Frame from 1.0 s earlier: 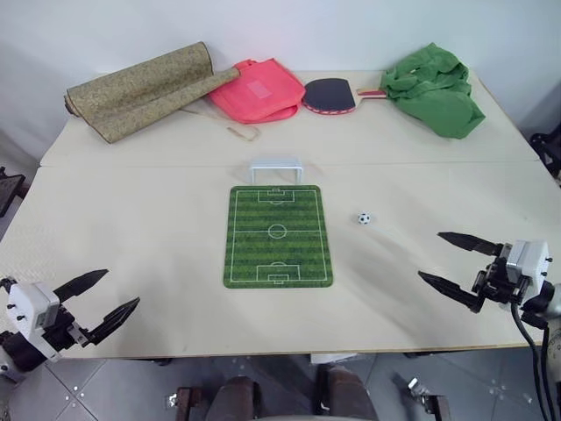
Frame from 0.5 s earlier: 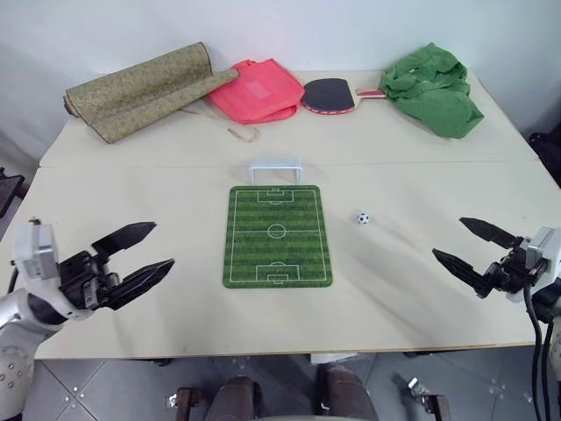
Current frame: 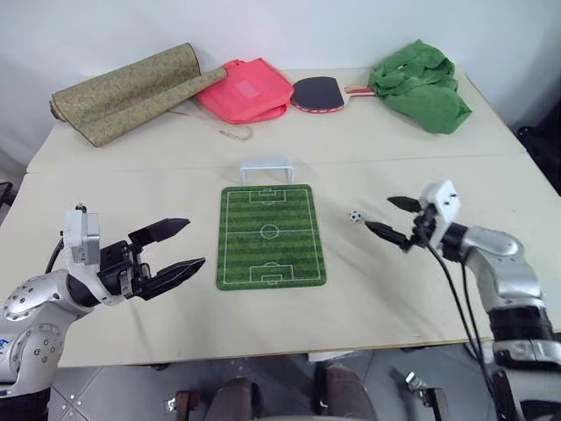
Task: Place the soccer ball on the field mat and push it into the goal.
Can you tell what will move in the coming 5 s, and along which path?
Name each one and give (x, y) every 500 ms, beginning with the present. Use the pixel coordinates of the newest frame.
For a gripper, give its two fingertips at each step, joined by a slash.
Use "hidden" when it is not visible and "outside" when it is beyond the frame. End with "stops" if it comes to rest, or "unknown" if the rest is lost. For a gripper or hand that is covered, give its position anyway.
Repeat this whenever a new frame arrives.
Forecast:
small soccer ball: (355, 217) hidden hidden (271, 257) (272, 266) (270, 272) (271, 274) (271, 275) (271, 275) (271, 255) (270, 178)
left gripper: (190, 221)/(206, 259) (191, 227)/(206, 264) (190, 235)/(205, 274) (194, 266)/(202, 309) (202, 271)/(210, 314) (201, 270)/(210, 313) (198, 268)/(209, 311) (193, 265)/(202, 308) (194, 272)/(201, 317) (190, 266)/(201, 307) (180, 243)/(202, 270)
right gripper: (387, 198)/(364, 222) (358, 196)/(344, 212) (335, 209)/(330, 217) (272, 242)/(271, 255) (262, 258)/(261, 271) (258, 261)/(258, 281) (253, 255)/(255, 292) (284, 269)/(287, 300) (275, 306)/(275, 310) (257, 278)/(257, 280) (266, 231)/(267, 234)

